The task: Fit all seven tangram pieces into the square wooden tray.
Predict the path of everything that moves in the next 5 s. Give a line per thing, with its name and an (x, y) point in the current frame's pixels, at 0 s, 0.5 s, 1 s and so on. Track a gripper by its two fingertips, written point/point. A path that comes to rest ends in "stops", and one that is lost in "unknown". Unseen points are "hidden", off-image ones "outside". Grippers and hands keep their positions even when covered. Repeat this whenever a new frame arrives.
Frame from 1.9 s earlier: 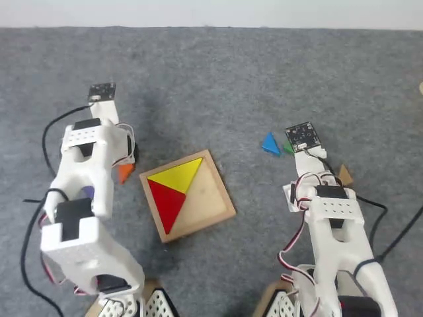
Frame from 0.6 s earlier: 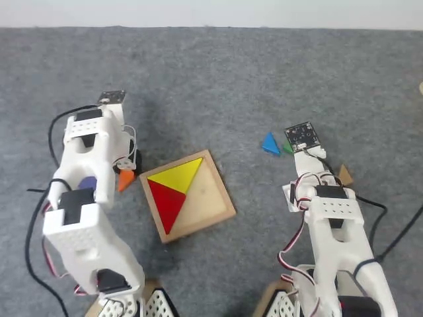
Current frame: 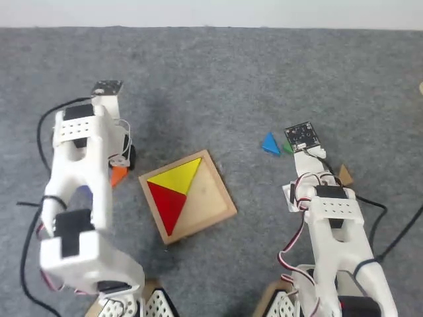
orange parallelogram: (120, 168) (171, 171) (203, 170) (205, 165) (201, 167) (192, 169) (190, 179) (195, 183) stops
square wooden tray: (187, 195) (187, 195) (187, 195) (187, 195) (182, 198) (176, 200) (175, 201) (178, 199) stops
large yellow triangle: (178, 177) (178, 177) (178, 177) (178, 177) (173, 179) (168, 182) (167, 182) (170, 180) stops
large red triangle: (167, 204) (167, 204) (167, 204) (167, 204) (163, 206) (158, 209) (157, 209) (160, 207) stops
left gripper: (114, 165)/(131, 167) (164, 166)/(181, 169) (196, 165)/(212, 169) (198, 162)/(215, 164) (194, 164)/(211, 166) (184, 165)/(202, 168) (183, 176)/(200, 176) (188, 178)/(212, 173) (144, 164)/(172, 154) (98, 152)/(128, 140) (95, 168)/(123, 156)
right gripper: (303, 197)/(316, 193) (303, 197)/(316, 193) (303, 197)/(316, 193) (303, 197)/(316, 193) (303, 197)/(316, 193) (303, 196)/(316, 192) (303, 196)/(316, 192) (303, 195)/(316, 191) (303, 197)/(316, 193) (303, 196)/(316, 192) (299, 179)/(312, 174)

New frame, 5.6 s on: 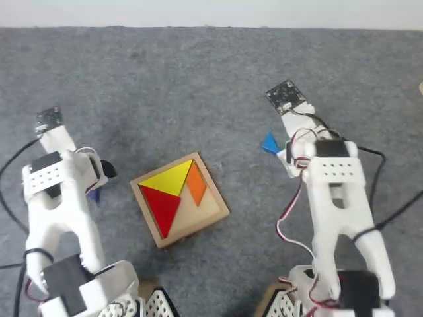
left gripper: (90, 188)/(116, 174) (88, 185)/(112, 170) (86, 184)/(108, 168) (86, 184)/(109, 168) (89, 184)/(114, 169) (92, 184)/(118, 171) (92, 187)/(117, 174) stops
right gripper: (295, 158)/(308, 152) (281, 161)/(296, 154) (284, 160)/(298, 154) (299, 158)/(315, 154) (322, 173)/(339, 170) (333, 178)/(353, 178) (334, 178)/(354, 179) (335, 178)/(352, 179) (336, 178)/(351, 178) (333, 176)/(347, 175) (329, 173)/(344, 172)

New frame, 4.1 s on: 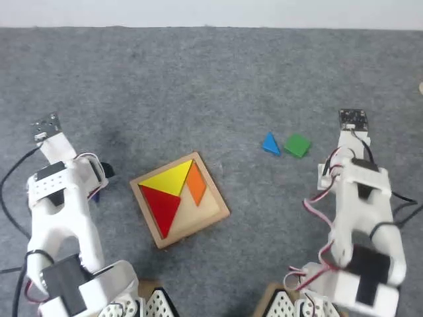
left gripper: (90, 188)/(114, 174) (90, 188)/(114, 174) (90, 188)/(115, 174) (91, 188)/(115, 174) (90, 187)/(115, 173) (80, 190)/(104, 175) (56, 197)/(77, 181) (31, 204)/(50, 188) (23, 207)/(42, 190) (26, 207)/(47, 191) (26, 207)/(47, 191)
right gripper: (336, 178)/(350, 178) (332, 175)/(347, 175) (328, 173)/(343, 172) (325, 170)/(339, 169) (259, 192)/(268, 183) (216, 206)/(221, 193) (207, 208)/(211, 194) (198, 209)/(201, 196) (195, 211)/(198, 198) (196, 212)/(200, 199) (195, 201)/(199, 189)

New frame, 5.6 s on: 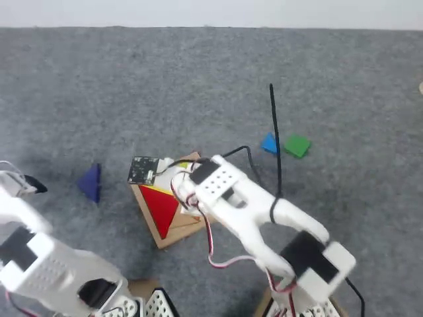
right gripper: (194, 209)/(198, 197) (197, 203)/(201, 192) (201, 189)/(205, 180) (201, 223)/(205, 214) (194, 225)/(198, 217) (189, 212)/(193, 204) (184, 206)/(188, 197) (180, 214)/(183, 205) (183, 214)/(187, 206) (186, 210)/(191, 202) (186, 210)/(191, 202)

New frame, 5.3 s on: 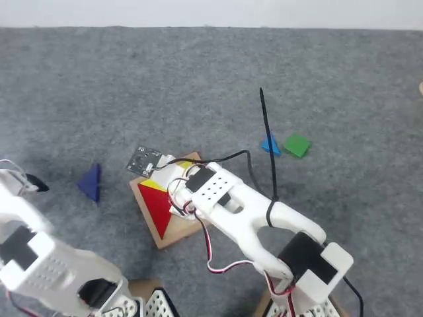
small tan triangle: hidden hidden (187, 214) (188, 213) hidden (196, 207) (197, 207) (196, 207) (196, 207) (194, 208) (191, 210)
right gripper: (186, 209)/(191, 201) (188, 206)/(193, 198) (193, 203)/(197, 195) (195, 207)/(200, 199) (187, 221)/(191, 213) (191, 206)/(196, 198) (188, 184)/(193, 176) (207, 185)/(211, 177) (203, 187)/(208, 179) (199, 190)/(204, 182) (194, 196)/(199, 188)

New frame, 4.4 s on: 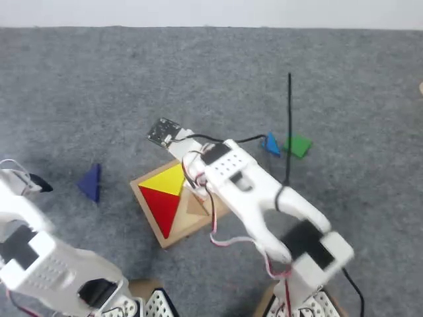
small tan triangle: (195, 207) (192, 210) (189, 212) (186, 214) hidden hidden (184, 217) (187, 214) hidden hidden hidden
right gripper: (200, 188)/(205, 180) (195, 195)/(200, 187) (190, 202)/(194, 194) (184, 209)/(189, 201) (173, 215)/(177, 207) (171, 221)/(175, 213) (181, 215)/(186, 207) (186, 217)/(190, 209) (182, 202)/(186, 194) (178, 209)/(182, 201) (173, 215)/(178, 207)

